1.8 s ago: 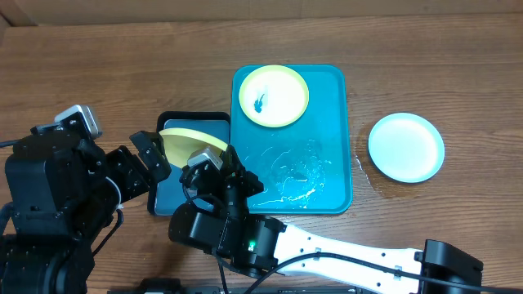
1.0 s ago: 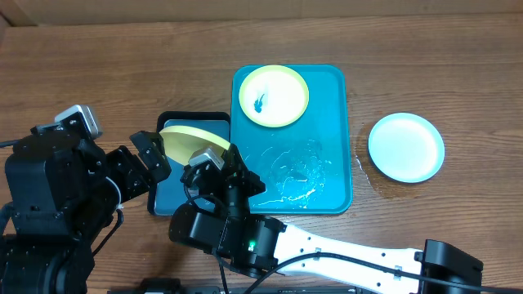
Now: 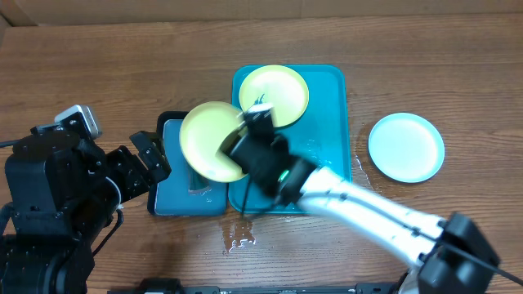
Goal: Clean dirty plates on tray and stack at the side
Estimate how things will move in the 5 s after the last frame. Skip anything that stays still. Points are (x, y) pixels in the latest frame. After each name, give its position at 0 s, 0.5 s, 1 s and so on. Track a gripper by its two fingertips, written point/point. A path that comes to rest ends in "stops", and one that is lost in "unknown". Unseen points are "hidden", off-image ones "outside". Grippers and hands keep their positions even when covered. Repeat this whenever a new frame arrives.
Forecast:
yellow plate: (216, 141) (384, 87) (396, 121) (406, 147) stops
yellow plate: (274, 96) (274, 96) (274, 96) (274, 96) (274, 96) (275, 102) (288, 121) (301, 144) (285, 160) stops
robot's left gripper: (112, 164)/(159, 138) (112, 164)/(159, 138) (112, 164)/(159, 138) (112, 164)/(159, 138) (112, 164)/(159, 138) (112, 164)/(159, 138) (112, 164)/(159, 138) (111, 164)/(159, 138) (115, 164)/(162, 139) (168, 188)/(199, 178) (194, 183)/(201, 181)
robot's right gripper: (265, 137)/(265, 137) (417, 122)/(417, 122) (435, 178)/(435, 178) (365, 127)/(383, 138) (305, 93)/(327, 94) (308, 102)/(317, 102) (329, 119)/(329, 119) (339, 152)/(339, 152) (319, 169)/(327, 173) (331, 165)/(341, 166) (335, 165)/(348, 167)

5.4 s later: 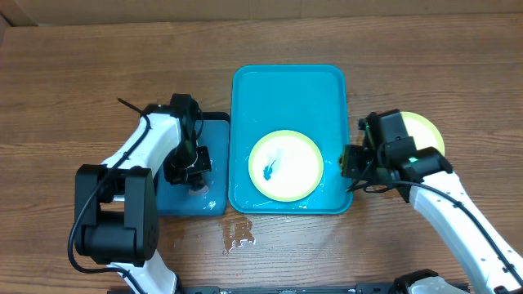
green sponge: (197, 177) (196, 161) (195, 145) (227, 135) (274, 154) (280, 168) (276, 171) (272, 173) (267, 173) (261, 163) (288, 164)
robot's left gripper: (196, 184)/(196, 184) (195, 174)/(195, 174) (191, 170)/(191, 170) (230, 130)/(230, 130) (281, 158)/(281, 158) (267, 172)/(267, 172) (263, 160)/(263, 160) (300, 178)/(300, 178) (257, 180)/(257, 180) (249, 166)/(249, 166) (300, 166)/(300, 166)
robot's right gripper: (342, 162)/(359, 164) (350, 161)/(366, 164) (330, 167)/(343, 168) (319, 171)/(320, 171) (321, 171)/(321, 171) (321, 172)/(321, 172) (321, 171)/(321, 171) (322, 172)/(322, 172) (322, 172)/(322, 172) (319, 173)/(319, 173) (324, 171)/(324, 171)

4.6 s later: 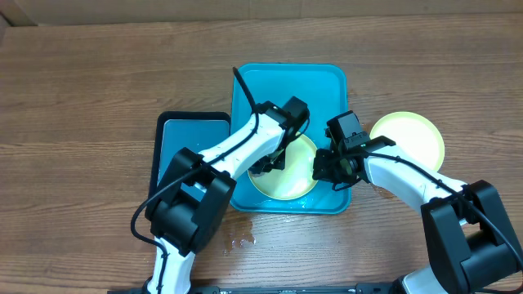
yellow plate: (282, 165) (288, 165) (286, 164) (286, 164) (287, 165) (289, 162) (230, 147) (211, 143) (205, 141) (200, 141) (196, 144)
green sponge: (261, 163) (294, 164) (260, 159) hidden (199, 177) (202, 178) (203, 178) hidden hidden hidden hidden
robot's left gripper: (254, 166)/(255, 166) (297, 169)/(297, 169) (251, 163)/(252, 163) (228, 143)/(228, 143) (189, 169)/(190, 169) (170, 163)/(203, 153) (111, 138)/(160, 110) (102, 153)/(153, 124) (67, 183)/(117, 143) (50, 193)/(100, 149) (50, 193)/(100, 149)
robot's right gripper: (320, 173)/(320, 173) (324, 171)/(324, 171) (324, 171)/(324, 171) (324, 171)/(324, 171) (324, 172)/(325, 172) (328, 173)/(329, 173) (272, 132)/(272, 131) (245, 134)/(245, 134) (242, 137)/(243, 137) (244, 139)/(244, 139) (238, 147)/(238, 147)

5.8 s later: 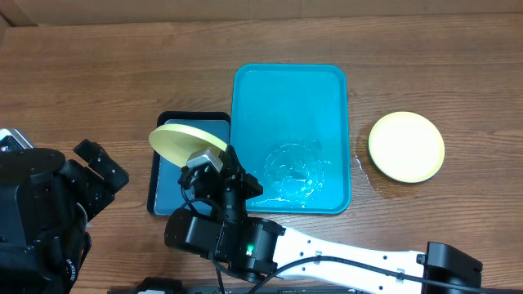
yellow plate: (190, 148) (190, 141) (190, 141) (205, 124) (360, 67) (404, 147) stops
robot's right gripper: (237, 146)/(237, 146) (238, 140)/(238, 140) (231, 136)/(231, 136) (256, 119)/(256, 119) (406, 106)/(406, 106) (421, 169)/(430, 182) (397, 116)/(420, 132) (356, 152)/(391, 154) (356, 129)/(394, 125) (358, 164)/(395, 145) (359, 183)/(395, 168)

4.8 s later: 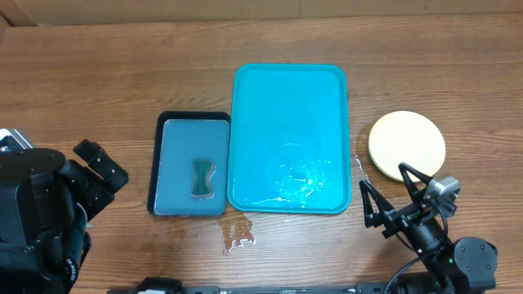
robot's left gripper: (50, 194)/(100, 149) (50, 194)/(100, 149) (50, 194)/(100, 149) (50, 194)/(100, 149) (50, 194)/(100, 149) (50, 194)/(100, 149) (54, 193)/(104, 149) (93, 123)/(145, 103) (121, 167)/(168, 160) (138, 170)/(181, 166) (150, 174)/(191, 171)

